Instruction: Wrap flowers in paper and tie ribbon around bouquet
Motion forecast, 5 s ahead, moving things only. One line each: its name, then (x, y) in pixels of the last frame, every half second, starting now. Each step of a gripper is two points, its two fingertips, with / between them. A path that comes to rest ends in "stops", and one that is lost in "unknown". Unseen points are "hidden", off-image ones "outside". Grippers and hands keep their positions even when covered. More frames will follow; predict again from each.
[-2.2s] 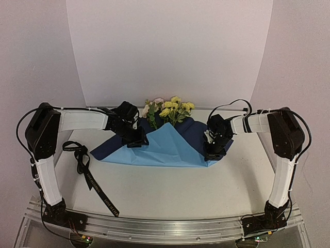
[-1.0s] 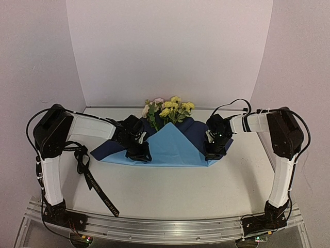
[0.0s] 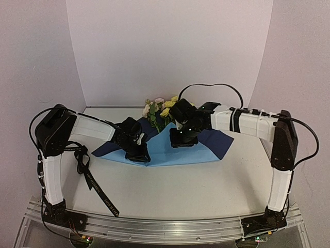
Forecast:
right gripper: (171, 146)/(173, 147) (158, 160)/(160, 162) (161, 162)/(163, 164) (165, 163)/(167, 165) (171, 163)/(173, 166) (179, 162)/(181, 164) (186, 161)/(188, 163) (192, 162)/(194, 165) (198, 161)/(200, 164) stops

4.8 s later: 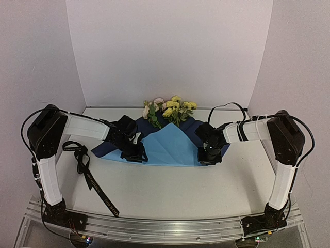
left gripper: (147, 162)/(148, 160) (148, 162)/(149, 161) (141, 165)/(142, 163) (128, 162)/(129, 160) (124, 156)/(125, 154) (121, 150)/(122, 148) (121, 149)/(122, 148) (125, 155)/(126, 153) (129, 159)/(130, 158) (130, 154)/(131, 152) (137, 131)/(138, 129)
right gripper: (199, 162)/(201, 164) (199, 162)/(201, 164) (199, 162)/(201, 164) (199, 162)/(201, 164) (198, 162)/(200, 164) (198, 161)/(200, 164) (198, 161)/(201, 164) (201, 162)/(203, 164) (204, 163)/(206, 165) (199, 135)/(201, 137) (185, 122)/(194, 129)

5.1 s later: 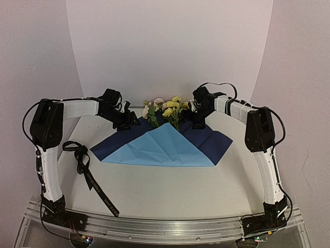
left gripper: (139, 126)/(140, 124) (145, 133)/(152, 126) (156, 131)/(157, 130) (155, 143)/(156, 141) (156, 163)/(158, 161) (157, 174)/(158, 172) (157, 177)/(158, 175) (157, 177)/(158, 175) (157, 175)/(159, 173) (158, 156)/(160, 155) (156, 133)/(157, 132)
right gripper: (181, 120)/(192, 129) (176, 135)/(190, 141) (179, 127)/(191, 133) (179, 125)/(191, 131) (172, 131)/(187, 133) (168, 137)/(183, 138) (166, 144)/(179, 145) (162, 144)/(173, 146) (159, 142)/(172, 144) (170, 129)/(185, 133) (185, 126)/(200, 129)

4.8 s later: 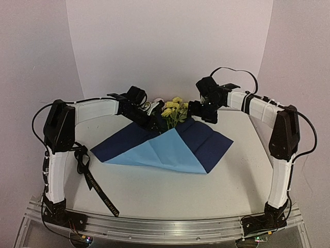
blue wrapping paper: (166, 146) (163, 149) (164, 154) (164, 157) (164, 157) (164, 155) (162, 151) (162, 149) (162, 148) (162, 148) (163, 145)
left gripper: (160, 132)/(161, 131) (149, 135)/(151, 133) (149, 162)/(150, 160) (150, 185)/(151, 183) (150, 187)/(152, 185) (152, 188)/(153, 186) (154, 192)/(155, 190) (158, 184)/(159, 182) (161, 167)/(162, 166) (165, 148)/(166, 146) (167, 131)/(168, 129)
right gripper: (188, 116)/(202, 120) (181, 141)/(197, 143) (177, 156)/(195, 157) (186, 173)/(204, 179) (185, 184)/(197, 195) (180, 181)/(186, 189) (178, 172)/(180, 175) (179, 168)/(182, 173) (181, 158)/(185, 173) (187, 140)/(195, 161) (187, 139)/(201, 151)

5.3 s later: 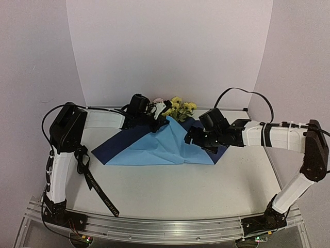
left gripper: (169, 123)/(170, 121) (166, 125)/(168, 124) (166, 127)/(167, 126) (167, 126)/(168, 125) (162, 103)/(163, 101) (151, 146)/(152, 144) (150, 154)/(151, 152) stops
right gripper: (186, 142)/(202, 149) (188, 139)/(205, 144) (176, 141)/(191, 144) (178, 149)/(191, 150) (179, 148)/(192, 149) (179, 147)/(193, 149) (183, 143)/(198, 147) (197, 148)/(210, 155) (204, 154)/(211, 161) (207, 154)/(212, 160) (210, 153)/(213, 159)

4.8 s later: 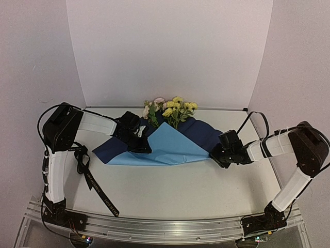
left gripper: (151, 153)/(152, 151) (151, 153)/(152, 151) (151, 152)/(152, 151) (150, 152)/(151, 150) (150, 152)/(151, 150) (153, 149)/(154, 147) (163, 142)/(164, 140) (164, 149)/(165, 147) (165, 157)/(167, 155) (162, 162)/(164, 160) (158, 164)/(160, 162)
right gripper: (209, 154)/(212, 159) (211, 151)/(216, 160) (212, 153)/(216, 159) (209, 148)/(216, 160) (207, 153)/(211, 160) (209, 155)/(211, 158) stops

